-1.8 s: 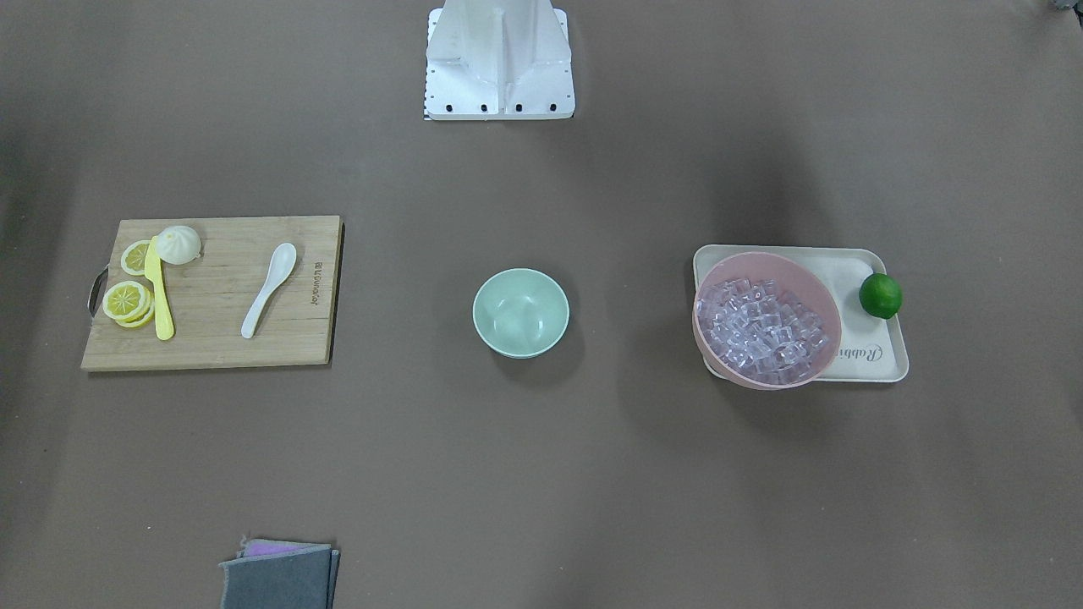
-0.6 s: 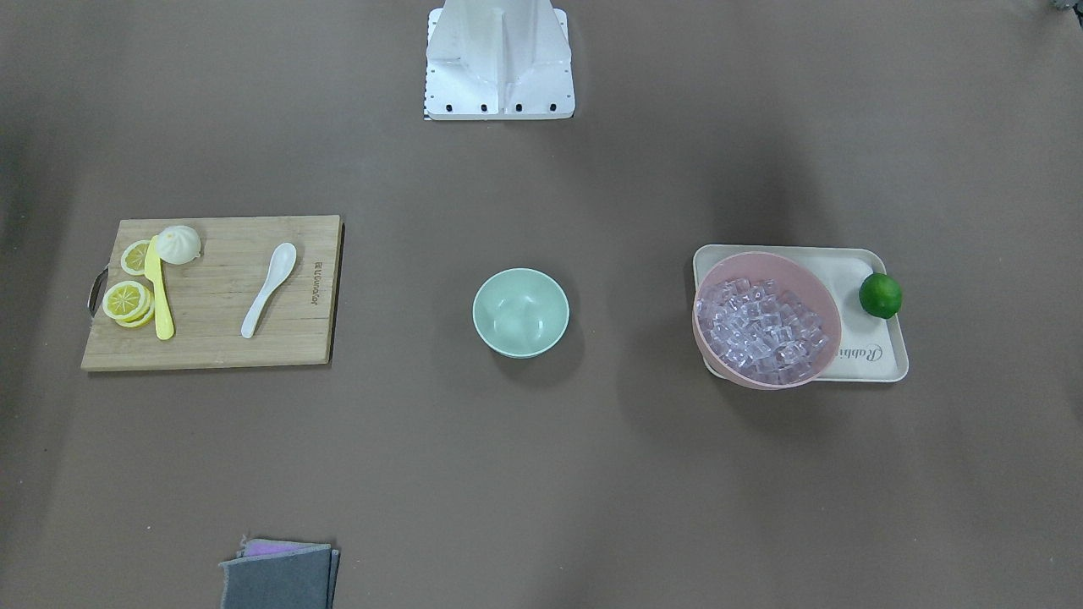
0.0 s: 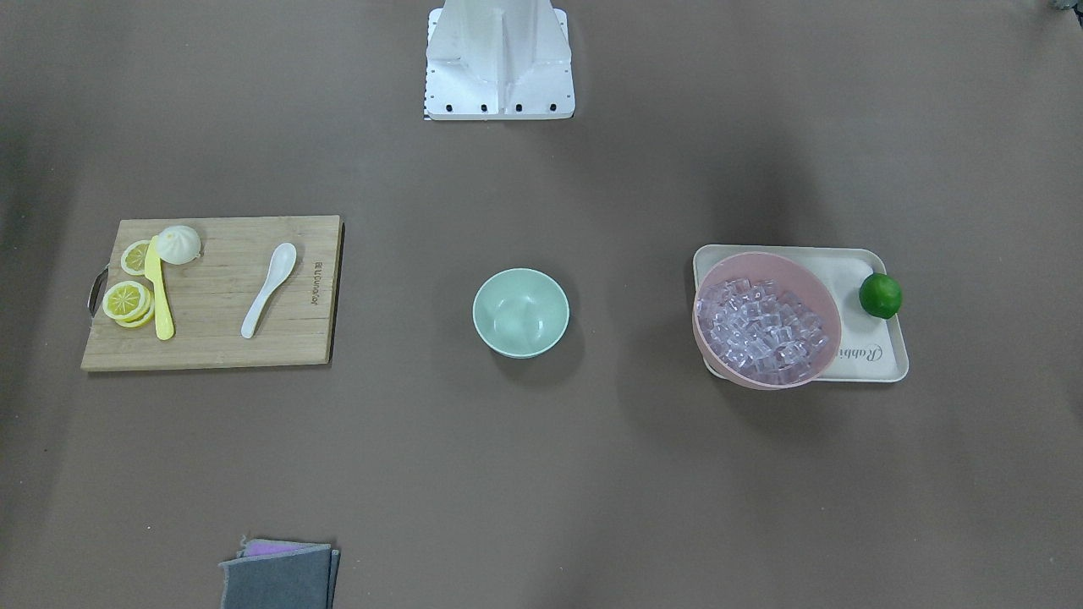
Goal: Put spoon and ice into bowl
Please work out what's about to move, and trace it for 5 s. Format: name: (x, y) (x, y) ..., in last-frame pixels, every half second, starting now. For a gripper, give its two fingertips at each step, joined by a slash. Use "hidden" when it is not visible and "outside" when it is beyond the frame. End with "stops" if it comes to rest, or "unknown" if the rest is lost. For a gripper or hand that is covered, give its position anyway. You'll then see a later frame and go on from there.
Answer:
robot's left gripper: outside outside outside outside outside outside outside outside outside/(1055, 278) (996, 348)/(923, 326) (908, 342)/(842, 326)

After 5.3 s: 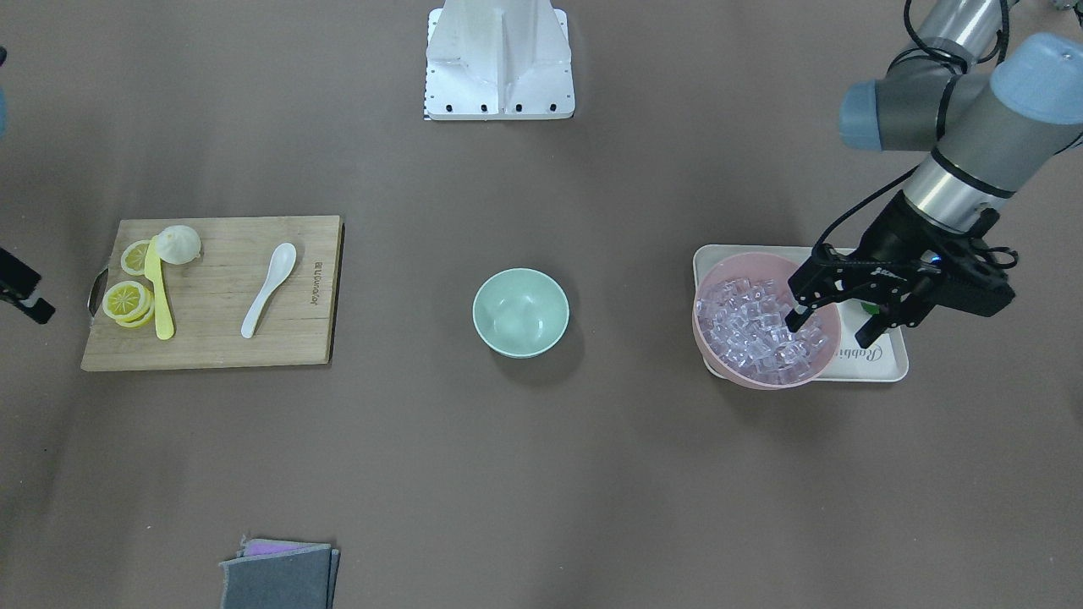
white spoon: (271, 286) (271, 286) (271, 286) (271, 286) (271, 286) (271, 286) (265, 287) (307, 283) (379, 274) (402, 268) (429, 270)
robot's left gripper: (861, 343)/(796, 328) (806, 341)/(742, 326) (798, 341)/(735, 325) (795, 338)/(731, 321) (790, 336)/(726, 317) (787, 333)/(723, 314) (787, 334)/(723, 314) (789, 337)/(725, 317) (800, 349)/(736, 331) (803, 354)/(743, 338) (791, 351)/(740, 338)
robot's right gripper: (40, 319)/outside (159, 312)/(98, 312) (244, 305)/(186, 300) (279, 307)/(225, 298) (287, 306)/(238, 298) (275, 309)/(253, 305) (261, 309)/(257, 308) (300, 313)/(296, 312) (381, 299)/(376, 299) (415, 291)/(410, 291) (437, 285)/(432, 285)

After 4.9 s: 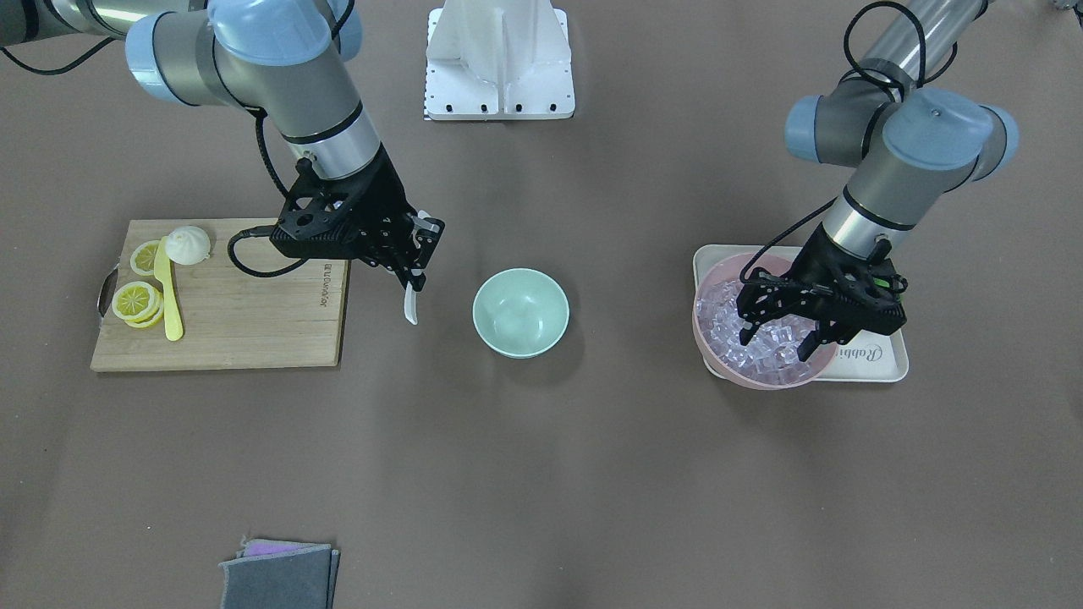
white spoon: (416, 264) (459, 283) (490, 306) (513, 330) (520, 327) stops
robot's left gripper: (795, 354)/(743, 340) (781, 348)/(731, 334) (779, 347)/(729, 333) (778, 347)/(728, 333) (775, 347)/(725, 333) (776, 347)/(724, 332) (780, 346)/(728, 332) (781, 347)/(729, 334) (779, 348)/(728, 336) (772, 348)/(721, 335) (755, 345)/(723, 336)
robot's right gripper: (431, 285)/(426, 285) (461, 302)/(456, 302) (499, 331)/(494, 331) (522, 358)/(517, 359) (527, 347)/(523, 347) (537, 343)/(519, 343) (542, 341)/(478, 341) (527, 348)/(459, 349) (519, 354)/(449, 355) stops

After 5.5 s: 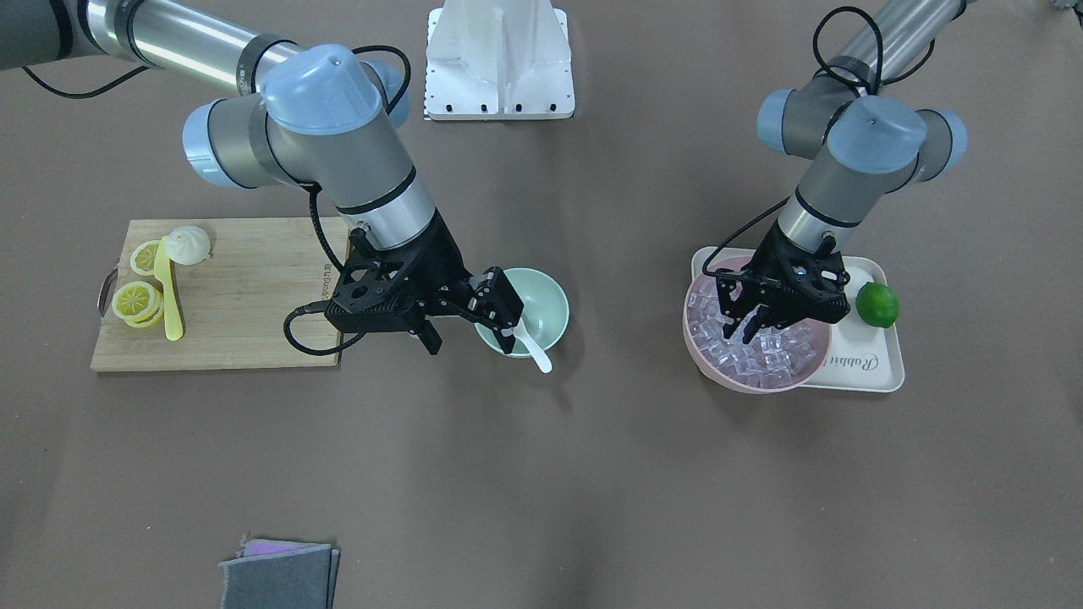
clear ice cube: (734, 338) (705, 330) (676, 321) (606, 319) (537, 321) (533, 316) stops
robot's left gripper: (742, 338)/(727, 334) (740, 331)/(725, 327) (718, 317)/(702, 312) (604, 330)/(589, 326) (532, 318)/(517, 314) (523, 304)/(506, 300) (584, 280)/(525, 268) (758, 243)/(677, 231) (1050, 261)/(946, 249) outside/(1059, 282) outside
robot's right gripper: (511, 352)/(442, 353) (510, 353)/(441, 354) (491, 344)/(423, 347) (472, 346)/(404, 349) (465, 350)/(398, 351) (460, 351)/(393, 353) (427, 354)/(358, 354) (230, 285)/(148, 297) outside outside outside

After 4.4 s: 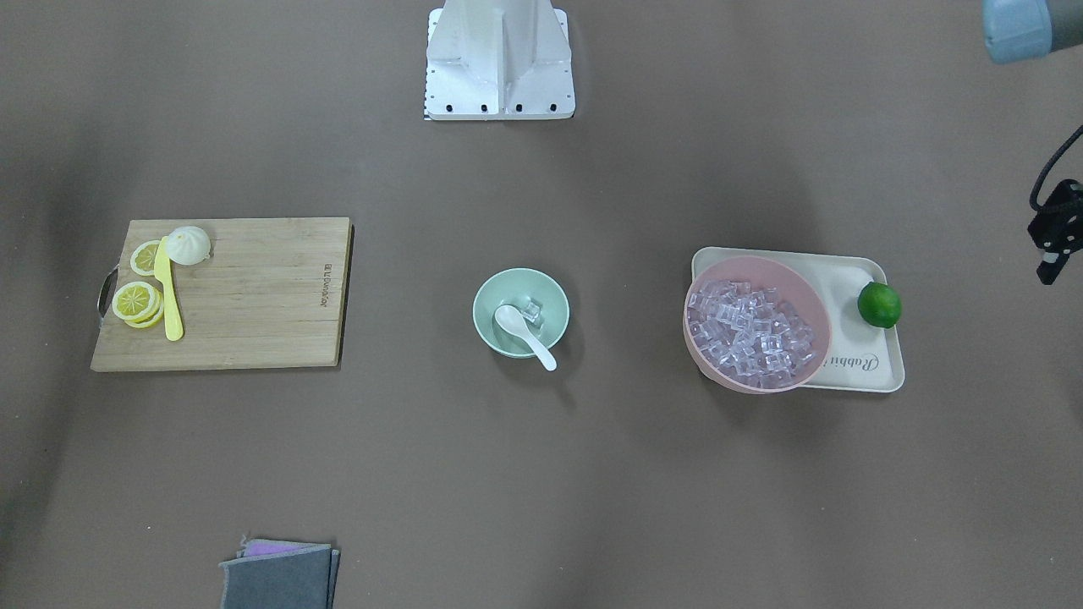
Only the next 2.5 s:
robot's left gripper: outside/(1049, 279) outside outside outside stops

